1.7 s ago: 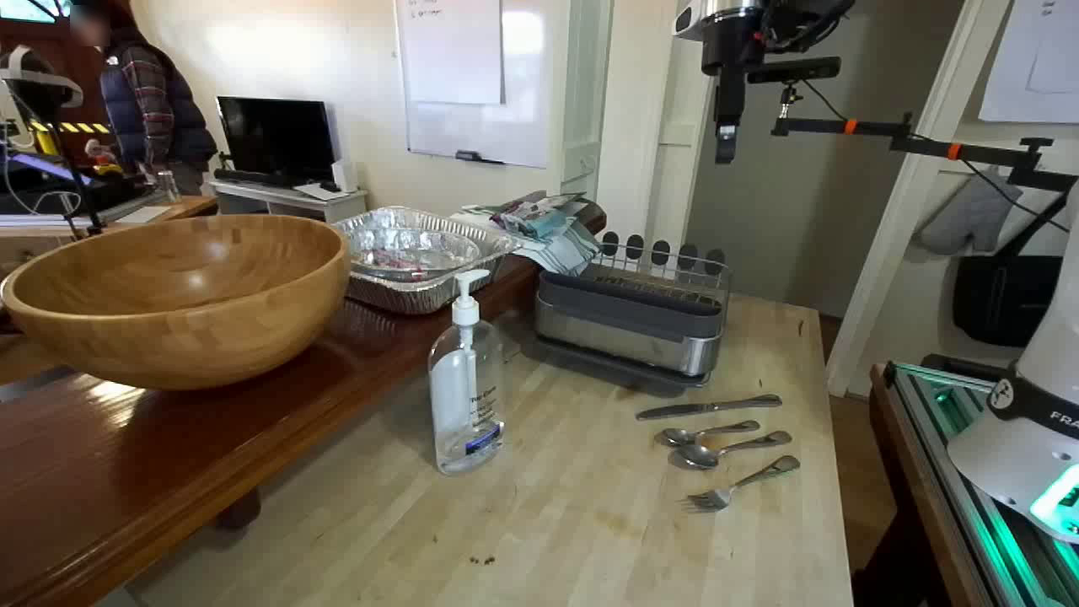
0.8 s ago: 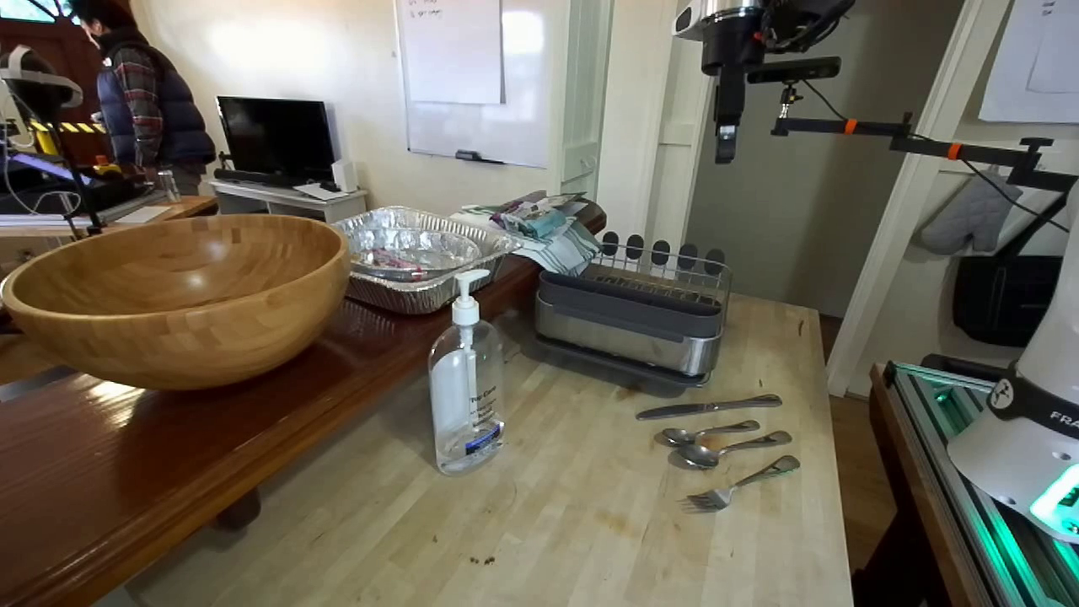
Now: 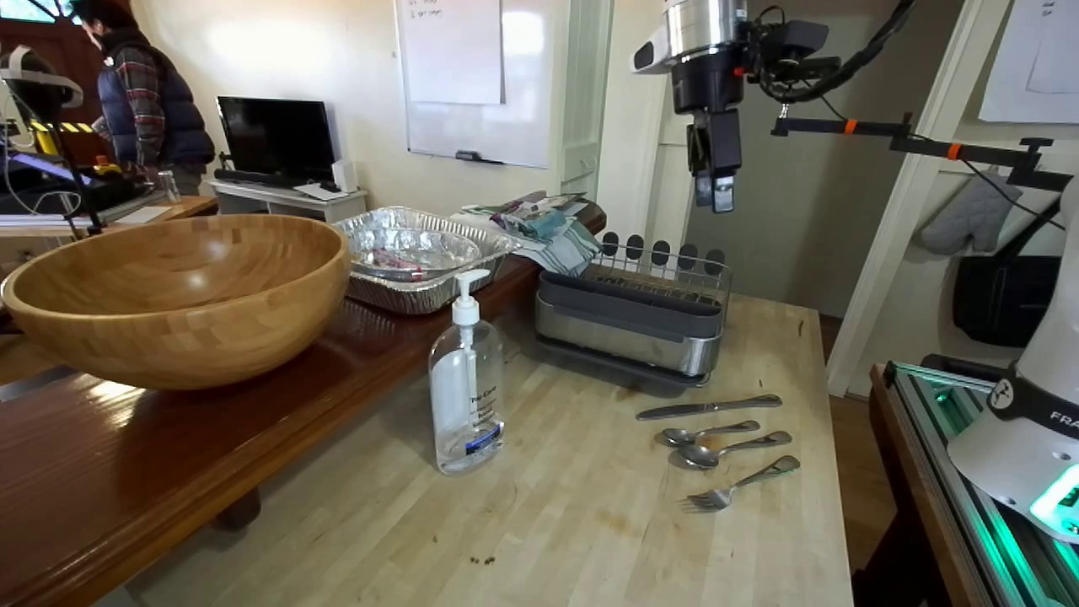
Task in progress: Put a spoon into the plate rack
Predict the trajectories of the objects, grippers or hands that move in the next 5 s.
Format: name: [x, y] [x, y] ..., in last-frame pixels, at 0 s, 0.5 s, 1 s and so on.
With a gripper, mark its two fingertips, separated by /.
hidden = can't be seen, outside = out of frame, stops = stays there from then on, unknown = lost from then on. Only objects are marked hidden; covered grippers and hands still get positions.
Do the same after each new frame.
gripper: [706, 205]/[723, 212] [719, 245]/[744, 256] [734, 296]/[764, 311] [718, 324]/[749, 345] [718, 324]/[748, 346] [717, 347]/[746, 373] [708, 368]/[740, 402] [703, 390]/[736, 427] [703, 415]/[737, 455] [705, 427]/[739, 469] [689, 423]/[712, 467]

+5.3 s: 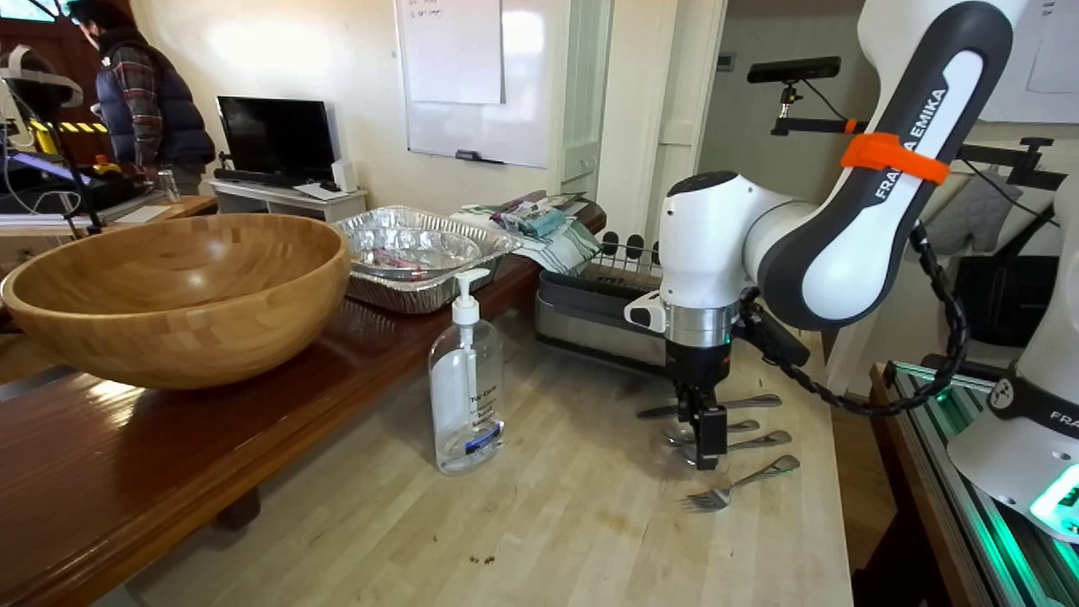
gripper: [685, 422]/[705, 466] [692, 431]/[703, 474] [704, 438]/[704, 479] [712, 438]/[704, 478] [715, 438]/[702, 473] [714, 437]/[700, 466] [704, 432]/[689, 457] [702, 424]/[684, 455] [693, 420]/[671, 457] [683, 432]/[663, 468] [678, 453]/[670, 469]

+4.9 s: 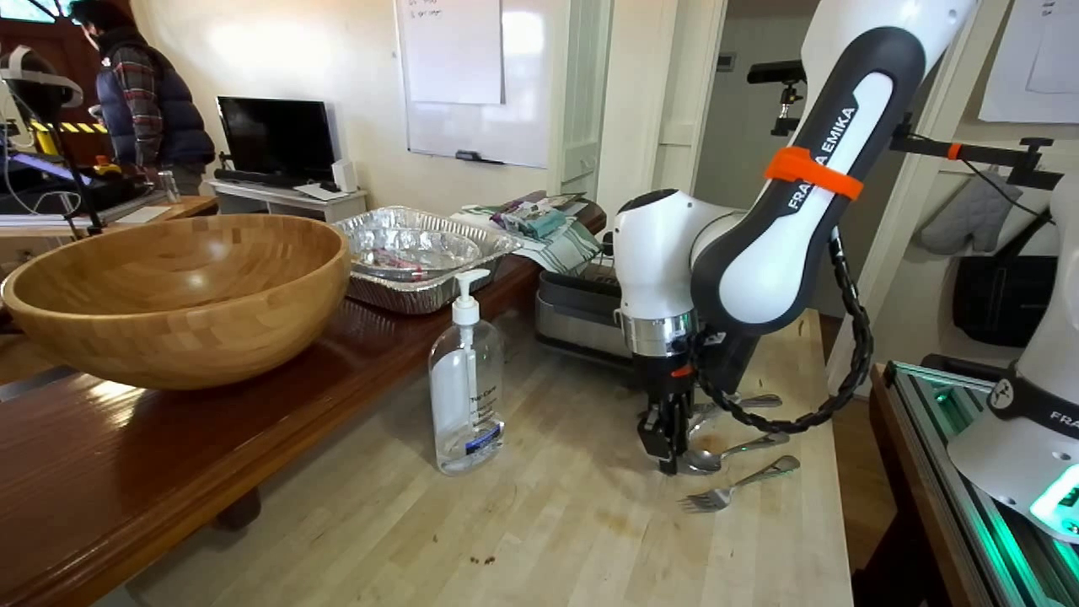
large metal spoon: [732, 452] [728, 454] [728, 454] [744, 465] [759, 476] [766, 477] [758, 457] [753, 414] [747, 355] [726, 301] [692, 276]
gripper: [679, 451]/[669, 470] [681, 446]/[668, 472] [688, 442]/[669, 478] [700, 459]/[684, 492] [697, 473]/[693, 482] [696, 474]/[696, 476] [690, 460]/[689, 462] [687, 413]/[686, 414] [686, 355]/[685, 357] [670, 299]/[669, 301] [638, 261]/[637, 263]

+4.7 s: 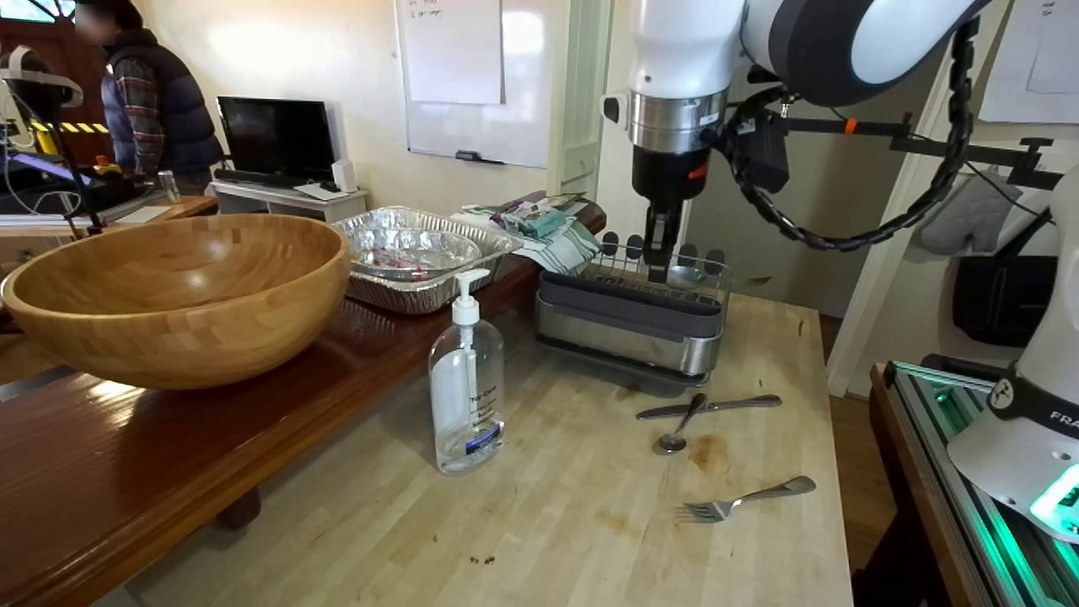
large metal spoon: [713, 278] [673, 275] [644, 279] [644, 283] [656, 277] [654, 263] [635, 248] stops
gripper: [658, 277]/[657, 279] [617, 255]/[616, 257] [587, 257]/[586, 259] [586, 262]/[586, 264] [615, 256]/[614, 258] [627, 232]/[626, 233] [613, 216]/[613, 217] [599, 206]/[599, 207] [602, 209]/[602, 210] [612, 213]/[612, 214] [618, 207]/[617, 208]

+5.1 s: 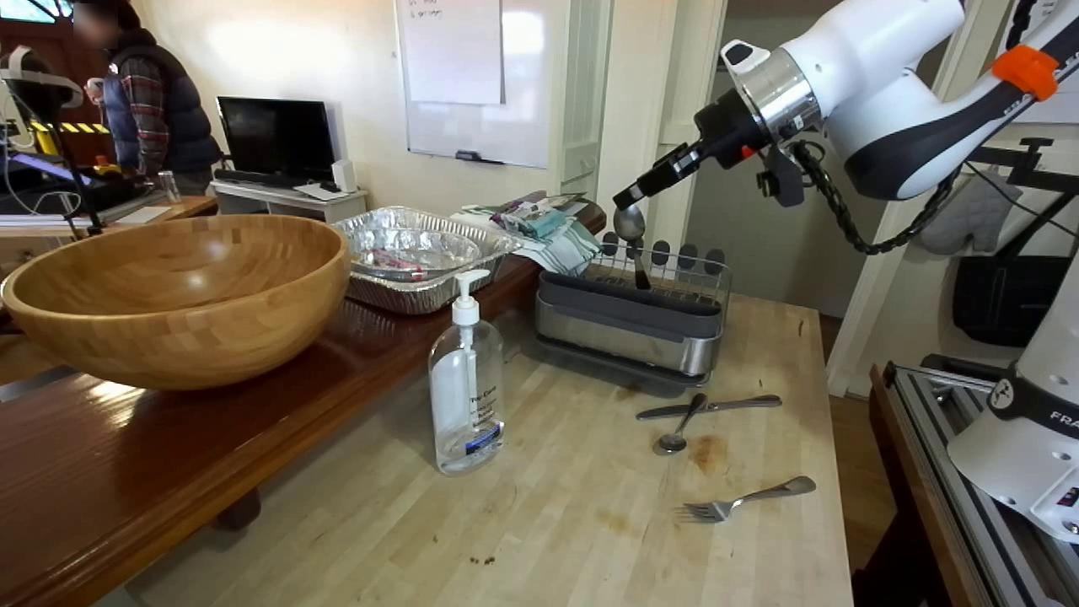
large metal spoon: [634, 243] [629, 249] [627, 265] [630, 281] [631, 290] [608, 294] [595, 295] stops
gripper: [618, 206]/[617, 206] [615, 209]/[615, 210] [614, 225]/[614, 226] [616, 246]/[616, 247] [615, 256]/[615, 257] [619, 259]/[613, 264] [624, 257]/[614, 265] [632, 285]/[625, 292] [664, 322]/[653, 321] [712, 345]/[700, 343] [762, 338]/[753, 344]

